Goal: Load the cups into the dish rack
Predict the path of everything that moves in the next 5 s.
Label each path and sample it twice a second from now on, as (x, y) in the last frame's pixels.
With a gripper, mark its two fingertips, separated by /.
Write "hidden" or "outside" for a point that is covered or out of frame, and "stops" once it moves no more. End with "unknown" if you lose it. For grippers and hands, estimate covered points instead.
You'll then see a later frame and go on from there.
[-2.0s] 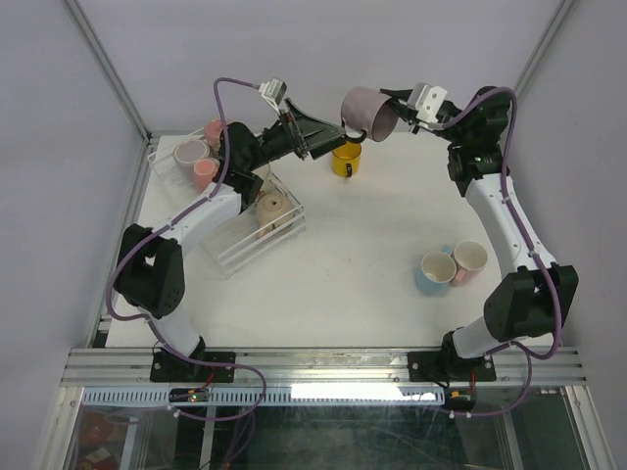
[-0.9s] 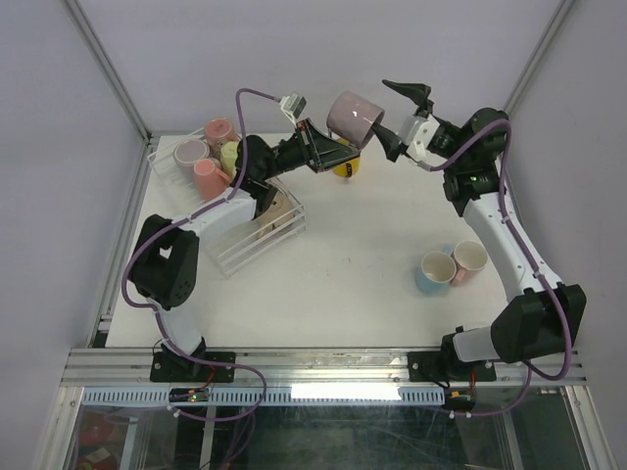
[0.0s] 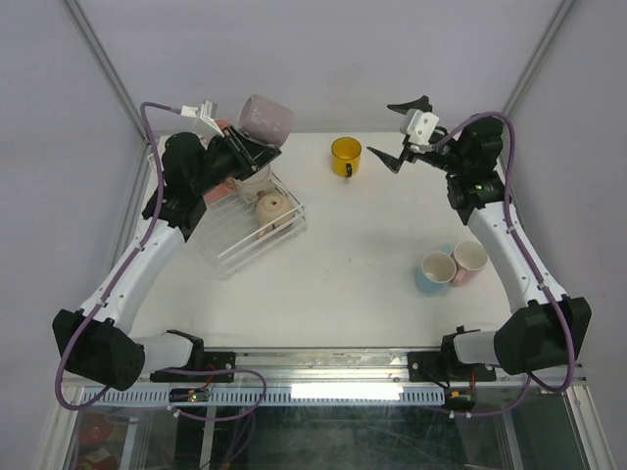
mauve mug with black handle: (265, 121) (230, 158) (220, 181) (223, 196) (220, 202) (223, 205) (226, 207) (227, 208) (225, 206) stops
robot's left gripper: (277, 151)/(279, 150) (235, 186)/(238, 184) (226, 207)/(229, 206) (225, 216)/(228, 214) (219, 215)/(222, 213) (218, 217)/(221, 215) (222, 221)/(230, 217) (223, 224)/(233, 218) (227, 210)/(232, 207) (233, 210)/(240, 206) (223, 196)/(233, 189)
robot's right gripper: (368, 145)/(387, 106) (377, 158)/(396, 127) (377, 163)/(396, 133) (377, 167)/(397, 139) (378, 166)/(398, 139) stops

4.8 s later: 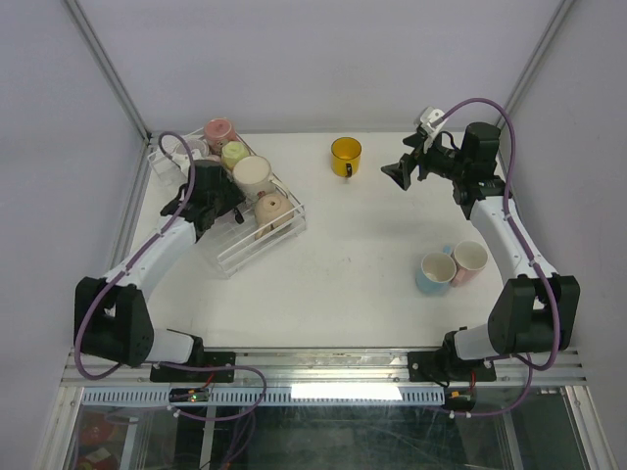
robot's left gripper: (227, 202)/(241, 193) (226, 207)/(226, 207) (235, 217)/(235, 217) (225, 209)/(230, 207) (225, 213)/(240, 205) (232, 217)/(243, 211) (241, 213)/(246, 210) (247, 203)/(251, 200) (250, 198)/(254, 195) (226, 182)/(241, 173) (206, 174)/(233, 157)
robot's right gripper: (382, 167)/(402, 141) (382, 167)/(402, 141) (382, 168)/(402, 142) (378, 176)/(395, 150) (373, 174)/(389, 149) (371, 175)/(386, 150) (371, 176)/(386, 150) (371, 176)/(386, 151) (371, 177)/(386, 151) (359, 174)/(372, 152) (346, 142)/(371, 134)

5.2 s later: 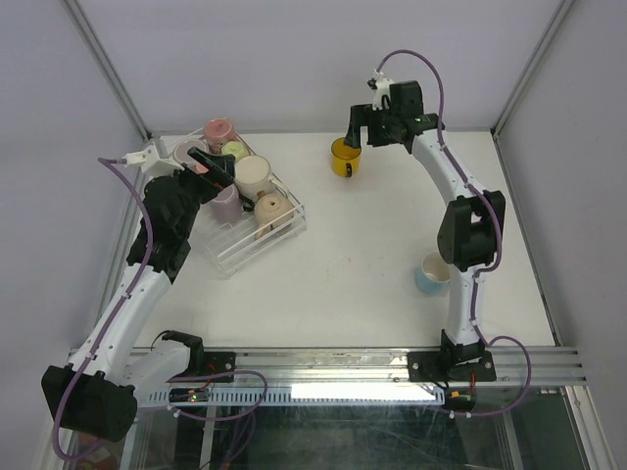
yellow mug with black handle: (346, 158) (346, 158) (346, 158) (346, 158) (345, 158) (344, 160) (343, 163) (353, 137) (373, 86) (382, 56) (369, 64)
robot's left gripper: (206, 173)/(232, 156) (207, 175)/(231, 157) (208, 176)/(231, 157) (210, 175)/(233, 157) (211, 174)/(233, 156) (213, 174)/(234, 156) (216, 175)/(236, 157) (229, 163)/(244, 148) (267, 138)/(275, 129) (332, 118)/(333, 121) (367, 112)/(365, 119)
robot's right gripper: (346, 143)/(372, 139) (351, 148)/(371, 147) (351, 149)/(367, 149) (355, 151)/(363, 150) (357, 150)/(359, 150) (356, 150)/(358, 150) (355, 155)/(357, 155) (357, 144)/(359, 144) (385, 92)/(387, 92) (399, 39)/(400, 39) (394, 38)/(395, 38)

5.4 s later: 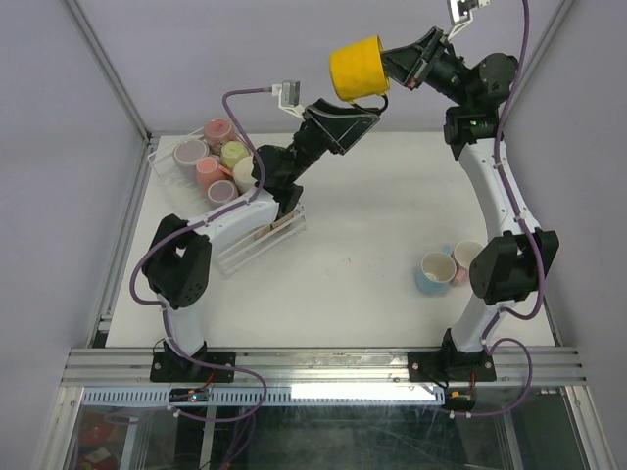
yellow mug with black handle: (359, 70) (350, 75) (346, 82) (334, 93) (284, 86) (244, 87) (234, 112) (228, 133) (222, 152) (217, 170) (217, 182)
robot's left gripper: (379, 109)/(377, 114) (377, 104)/(374, 107) (373, 108)/(372, 109) (361, 120)/(361, 121) (316, 113)/(316, 114) (275, 115)/(277, 116) (258, 143)/(260, 143) (229, 166)/(232, 165) (220, 179)/(223, 179) (225, 199)/(228, 198) (224, 207)/(227, 205)
robot's right gripper: (369, 55)/(369, 55) (357, 68)/(357, 67) (356, 72)/(356, 72) (354, 87)/(355, 75) (353, 99)/(354, 83) (353, 121)/(361, 97) (357, 138)/(373, 112) (360, 143)/(377, 118) (361, 149)/(378, 124) (361, 155)/(377, 132) (360, 161)/(377, 139)

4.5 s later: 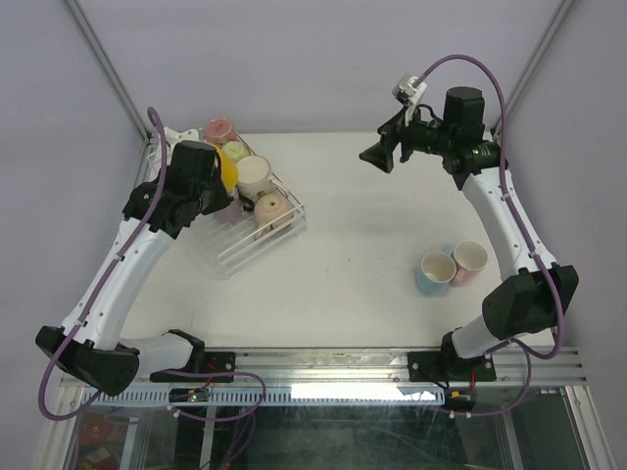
yellow mug with black handle: (218, 169) (217, 181) (219, 195) (220, 207) (218, 213) (217, 220) (220, 223) (226, 226) (228, 227) (228, 236) (233, 242)
robot's left gripper: (224, 197)/(227, 195) (224, 207)/(227, 205) (227, 213)/(229, 211) (237, 222)/(239, 220) (233, 221)/(234, 218) (232, 230)/(234, 228) (241, 232)/(243, 229) (249, 234)/(250, 232) (254, 231)/(258, 223) (253, 230)/(260, 218) (243, 211)/(267, 193)
robot's right gripper: (361, 154)/(377, 131) (360, 161)/(377, 138) (360, 167)/(376, 144) (361, 168)/(377, 146) stops

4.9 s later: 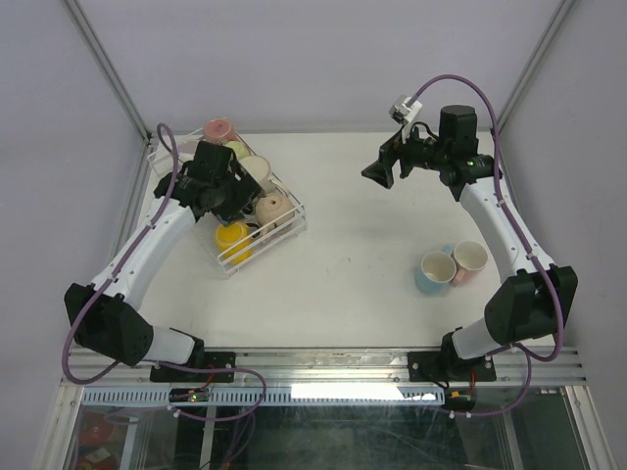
yellow mug with black handle: (233, 242) (233, 241) (233, 242) (233, 244) (232, 241) (241, 235) stops
robot's left gripper: (245, 214)/(264, 196) (215, 199)/(246, 208) (218, 221)/(242, 228) (220, 230)/(247, 237) (221, 229)/(245, 230) (224, 228)/(246, 220) (228, 225)/(246, 217) (209, 206)/(240, 195) (197, 154)/(227, 144) (212, 147)/(238, 139) (214, 154)/(238, 146)
robot's right gripper: (363, 172)/(379, 149) (363, 172)/(379, 149) (363, 173)/(380, 150) (363, 173)/(380, 150) (363, 173)/(380, 150) (363, 173)/(380, 150) (363, 173)/(380, 150) (366, 183)/(381, 154) (396, 206)/(408, 180) (432, 255)/(439, 230) (436, 266)/(432, 240)

